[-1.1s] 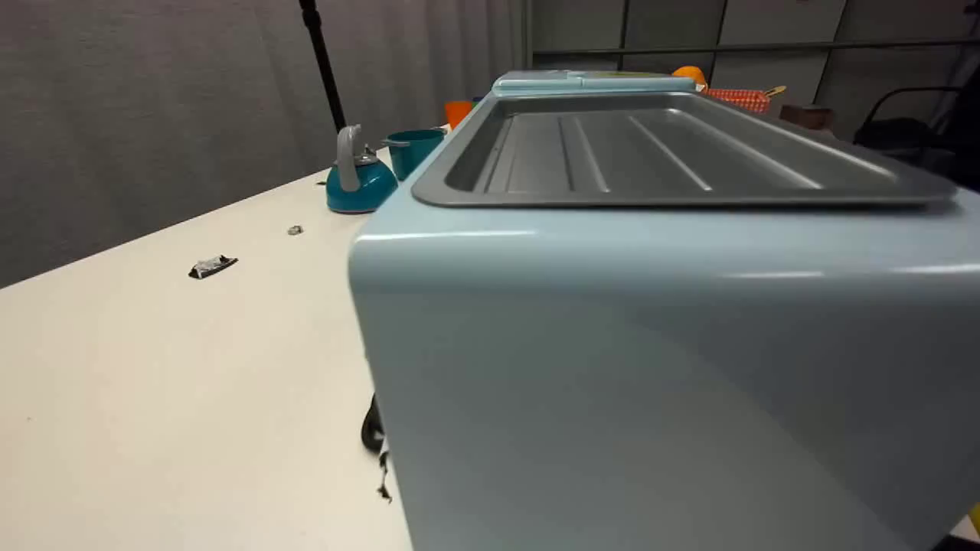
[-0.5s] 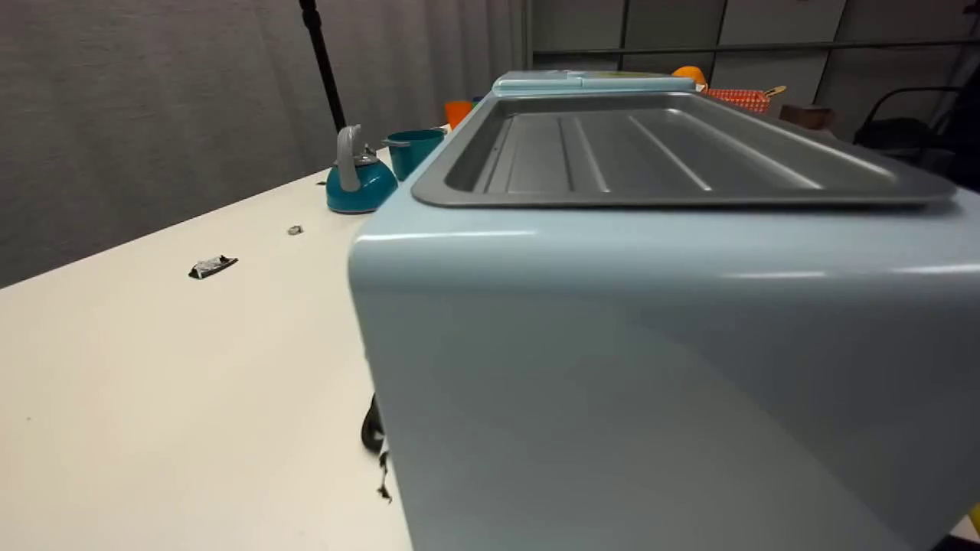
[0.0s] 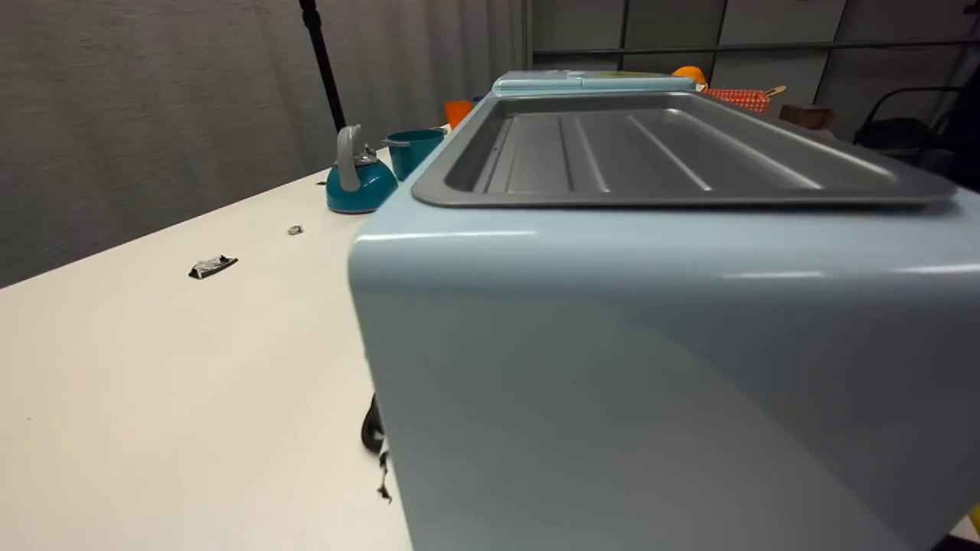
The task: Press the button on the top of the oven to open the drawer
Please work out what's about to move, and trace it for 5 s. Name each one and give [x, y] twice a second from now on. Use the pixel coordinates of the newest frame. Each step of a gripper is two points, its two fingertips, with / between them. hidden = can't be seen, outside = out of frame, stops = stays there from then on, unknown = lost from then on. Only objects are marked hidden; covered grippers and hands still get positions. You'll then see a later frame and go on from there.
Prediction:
robot gripper: outside outside outside outside outside outside outside outside [574, 18]/[594, 12] [562, 39]/[575, 37] [575, 41]/[577, 41]

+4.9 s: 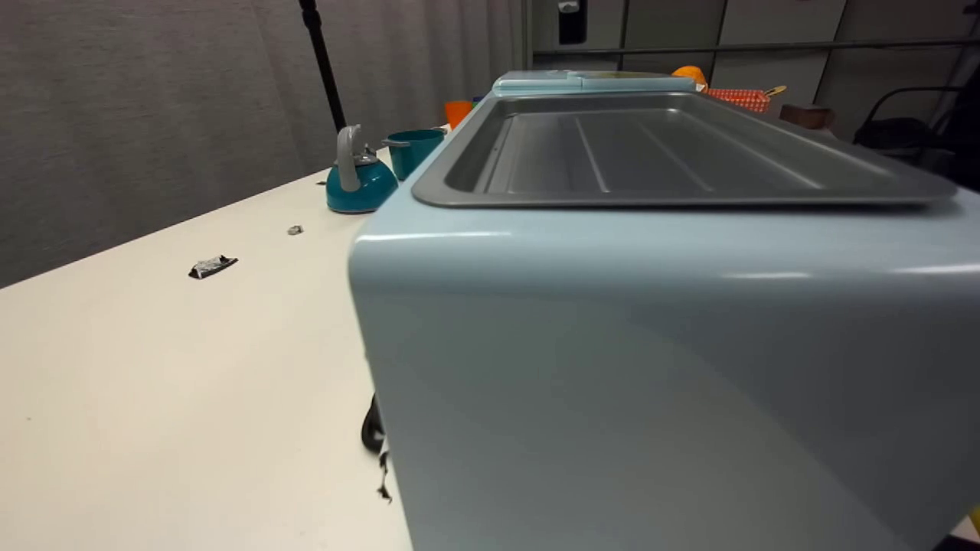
robot gripper: [571, 41]/[574, 41] [584, 42]/[585, 40] [588, 46]/[590, 46] [589, 57]/[590, 57] [590, 69]/[591, 68] [591, 72]/[591, 70] [590, 57]/[590, 57] [588, 9]/[590, 8] outside outside outside

